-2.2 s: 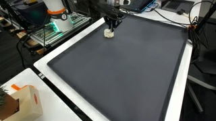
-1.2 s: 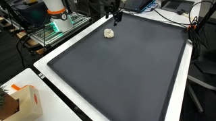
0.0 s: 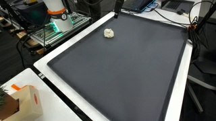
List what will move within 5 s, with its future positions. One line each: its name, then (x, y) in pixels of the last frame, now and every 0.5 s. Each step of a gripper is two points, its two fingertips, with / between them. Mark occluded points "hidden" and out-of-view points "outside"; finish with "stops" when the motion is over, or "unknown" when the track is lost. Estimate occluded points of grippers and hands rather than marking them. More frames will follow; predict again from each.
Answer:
gripper: (116, 18)/(119, 12) (116, 18)/(119, 12) (116, 20)/(119, 16) (118, 23)/(118, 20) (118, 27)/(117, 23) (119, 29)/(116, 24) (119, 30)/(117, 25) (119, 32)/(120, 26) (116, 36)/(122, 30) (109, 37)/(119, 33) (103, 36)/(115, 33)

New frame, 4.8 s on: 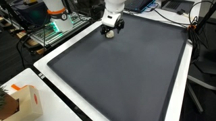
gripper: (106, 37)/(117, 33) (100, 36)/(112, 33) (96, 36)/(108, 34) (95, 35)/(107, 33) (95, 34)/(107, 31) (96, 34)/(108, 30) (100, 34)/(112, 29) (105, 31)/(116, 25) (106, 25)/(117, 19) (106, 19)/(116, 14) (107, 18)/(116, 13)

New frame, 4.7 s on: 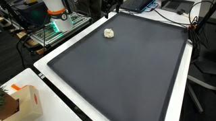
gripper: (107, 18)/(116, 13) (107, 18)/(116, 13) (107, 20)/(114, 14) (108, 26)/(111, 19) (108, 31)/(108, 23) (108, 35)/(107, 26) (108, 36)/(108, 28) (108, 35)/(108, 31) stops

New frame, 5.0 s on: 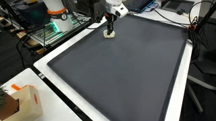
gripper: (109, 35)/(108, 32) (109, 37)/(108, 30) (109, 37)/(109, 28) (111, 31)/(113, 23) (113, 22)/(119, 16) (115, 18)/(122, 14) (116, 20)/(121, 17) (119, 21)/(120, 18) (121, 22)/(119, 19) stops

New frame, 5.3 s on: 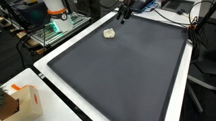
gripper: (122, 24)/(118, 20) (123, 25)/(119, 21) (122, 29)/(122, 23) (119, 32)/(123, 26) (111, 34)/(120, 29) (103, 33)/(116, 29) (101, 32)/(114, 31) (101, 33)/(112, 33) (99, 34)/(109, 36) stops

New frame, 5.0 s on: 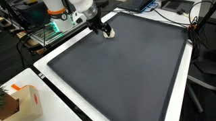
gripper: (98, 34)/(109, 35) (98, 33)/(109, 34) (97, 31)/(110, 30) (97, 25)/(111, 23) (101, 17)/(114, 13) (103, 14)/(117, 10) (103, 14)/(117, 11) (104, 22)/(116, 19) (104, 29)/(115, 26) (103, 32)/(114, 30) (105, 33)/(111, 32)

